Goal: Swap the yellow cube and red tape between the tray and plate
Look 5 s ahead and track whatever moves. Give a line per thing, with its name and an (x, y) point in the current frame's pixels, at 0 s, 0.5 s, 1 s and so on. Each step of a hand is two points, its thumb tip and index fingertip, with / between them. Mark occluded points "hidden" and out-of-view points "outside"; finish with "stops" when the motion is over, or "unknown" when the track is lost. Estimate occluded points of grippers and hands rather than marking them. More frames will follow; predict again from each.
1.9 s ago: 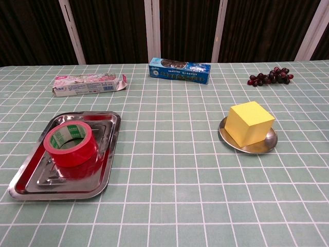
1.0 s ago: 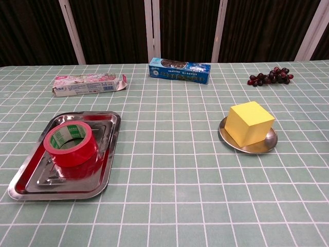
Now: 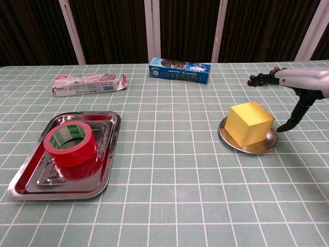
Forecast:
yellow cube: (249, 123) (249, 123) (249, 123) (227, 113) (193, 109) (171, 112) (168, 112) stops
left robot hand: outside outside outside outside outside outside outside outside (45, 146)/(80, 100) (53, 154)/(86, 109) (59, 165)/(92, 120)
right robot hand: (278, 130)/(248, 84) (265, 136)/(240, 100) (253, 136)/(236, 105) (230, 125)/(215, 93) (194, 120)/(181, 89) (171, 123)/(160, 94) (185, 109)/(165, 68) (238, 97)/(214, 46) outside outside outside

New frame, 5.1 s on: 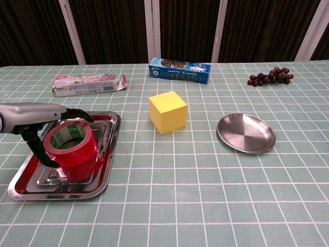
yellow cube: (168, 112) (168, 112) (168, 112) (168, 111) (169, 109) (169, 109) (169, 109) (170, 109) (169, 112) (162, 112) (139, 77)
red tape roll: (70, 144) (70, 143) (81, 118) (136, 124) (171, 155) stops
left robot hand: (59, 166)/(93, 121) (64, 158)/(93, 125) (77, 134)/(102, 97) (130, 140)/(158, 99) (162, 170)/(195, 126) (166, 107)/(192, 55) (163, 106)/(185, 67) (164, 124)/(182, 89) (172, 126)/(188, 94) (172, 121)/(182, 98) (151, 85)/(161, 59)

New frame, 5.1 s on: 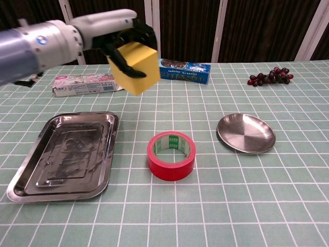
yellow cube: (134, 68) (53, 113) (44, 133) (47, 135) stops
red tape roll: (171, 155) (171, 155) (171, 155) (171, 155) (171, 155) (171, 155) (171, 155) (170, 157) (178, 145) (225, 114) (244, 123)
left robot hand: (145, 76)/(156, 49) (60, 121)/(78, 96) (53, 134)/(74, 89) outside outside outside outside outside outside outside outside
right robot hand: outside outside outside outside (247, 156)/(213, 93) (195, 162)/(168, 107) (173, 169)/(151, 116) (170, 175)/(150, 124) (175, 160)/(160, 124) (223, 126)/(208, 93) (242, 134)/(227, 103)

